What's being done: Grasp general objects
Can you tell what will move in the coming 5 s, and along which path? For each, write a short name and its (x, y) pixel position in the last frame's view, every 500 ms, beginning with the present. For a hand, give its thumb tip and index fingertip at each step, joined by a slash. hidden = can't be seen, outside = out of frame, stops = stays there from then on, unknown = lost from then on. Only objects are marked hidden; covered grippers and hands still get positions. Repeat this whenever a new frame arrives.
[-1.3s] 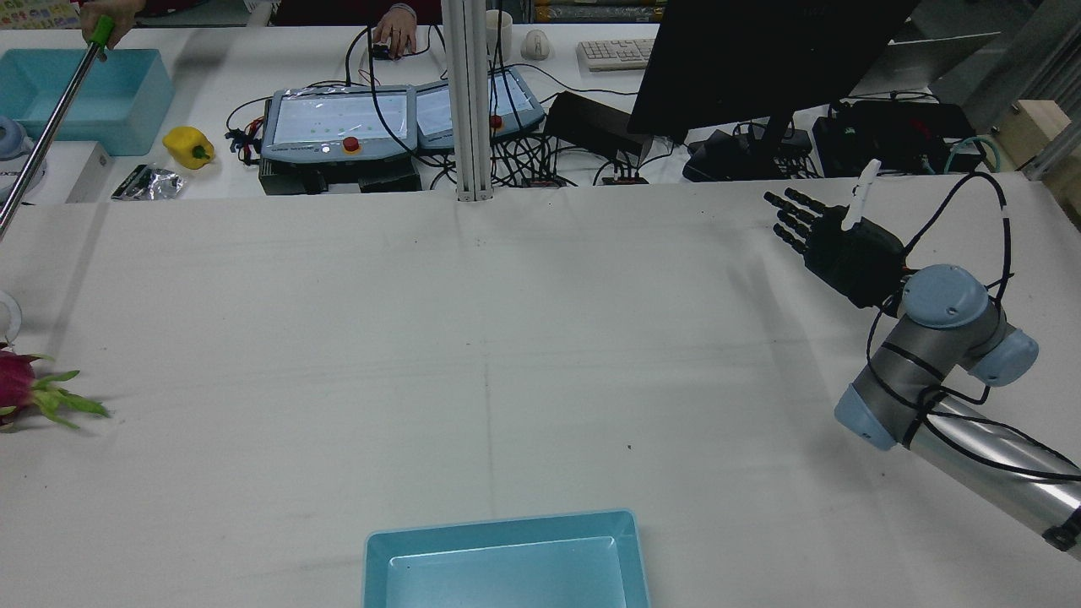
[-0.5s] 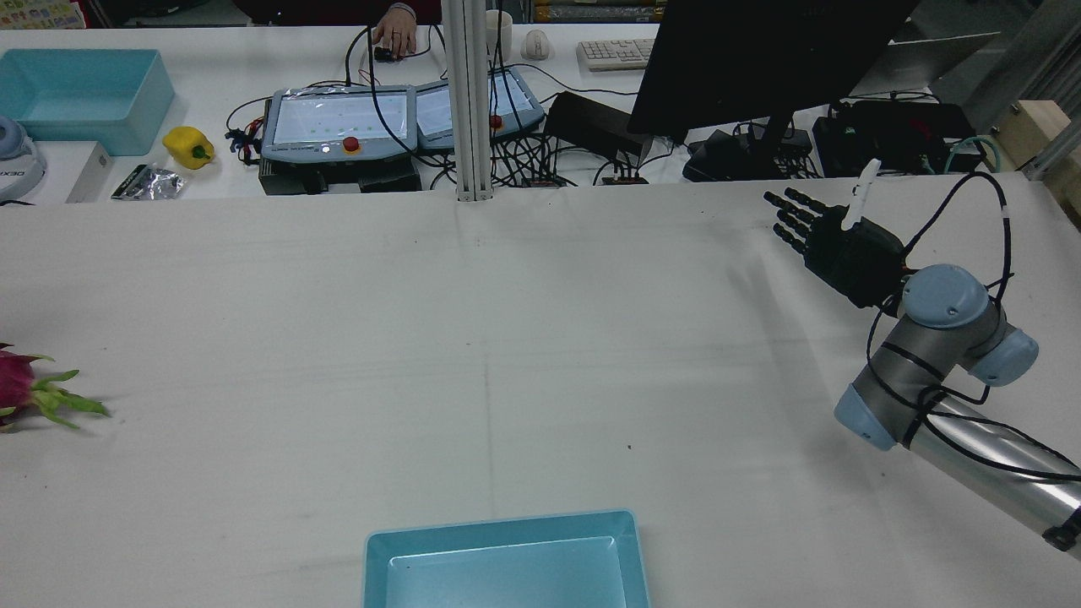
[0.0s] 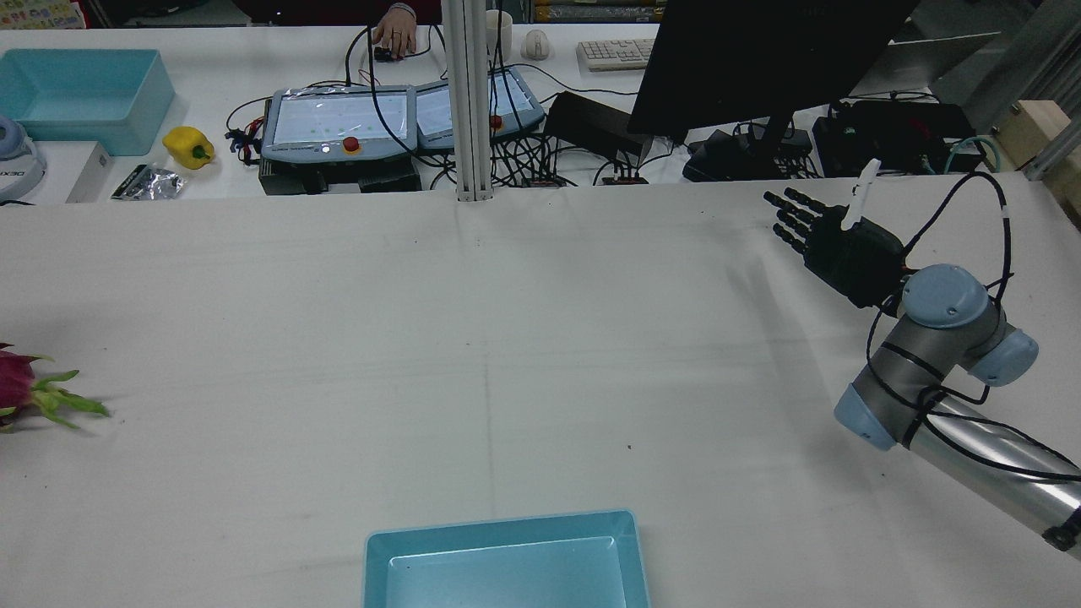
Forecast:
left white robot hand: outside outside outside outside outside (0, 292)/(31, 269) (0, 295)/(30, 269) (0, 329)/(65, 299) (0, 335)/(62, 306) (0, 340)/(58, 311) (0, 356)/(43, 333)

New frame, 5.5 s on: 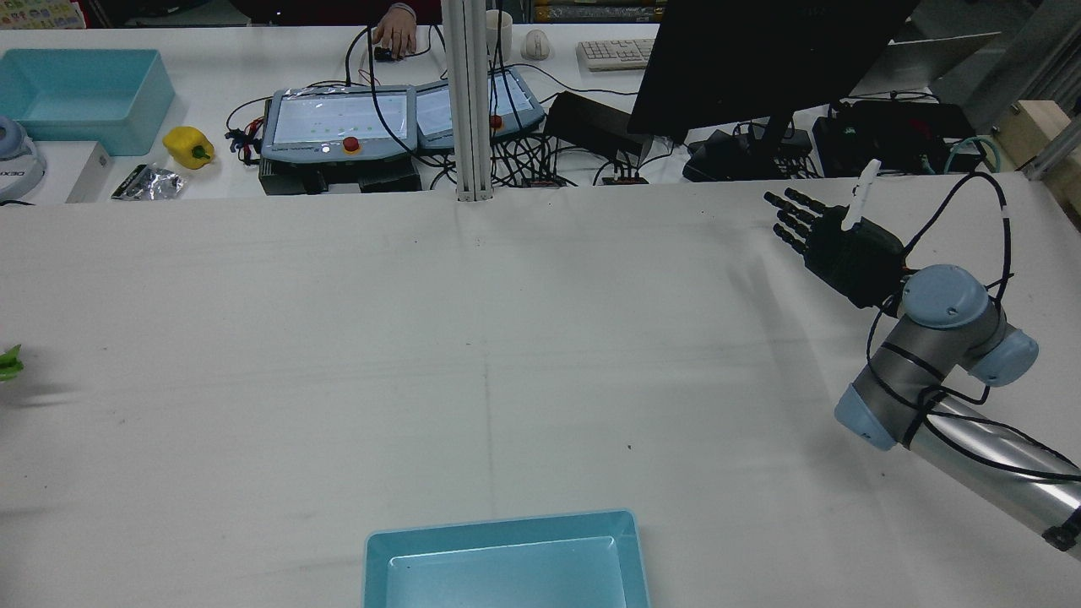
pink dragon fruit: (0, 361) hidden hidden hidden hidden hidden (4, 399) (43, 435) (102, 475) (198, 514) (304, 554)
left white robot hand: outside outside outside outside outside outside (0, 355)/(0, 291) (13, 408)/(0, 346) (76, 461)/(24, 401) (169, 512)/(130, 456) (266, 562)/(254, 511)

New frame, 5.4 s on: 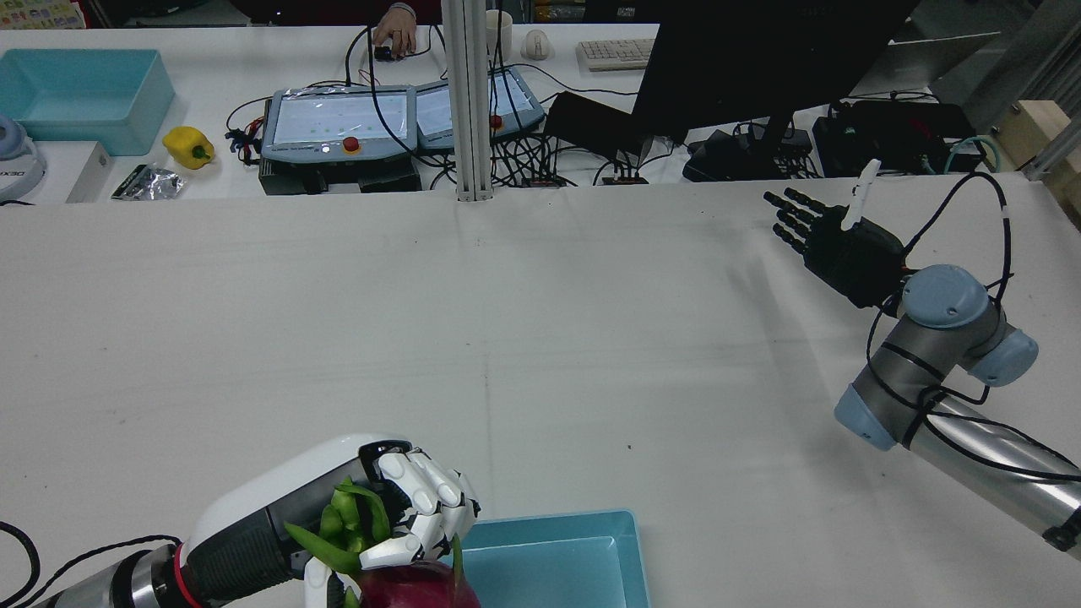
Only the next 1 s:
pink dragon fruit: (395, 588) (426, 586) (453, 584)
left white robot hand: (351, 606)/(363, 559) (357, 585)/(434, 541) (361, 567)/(495, 525)

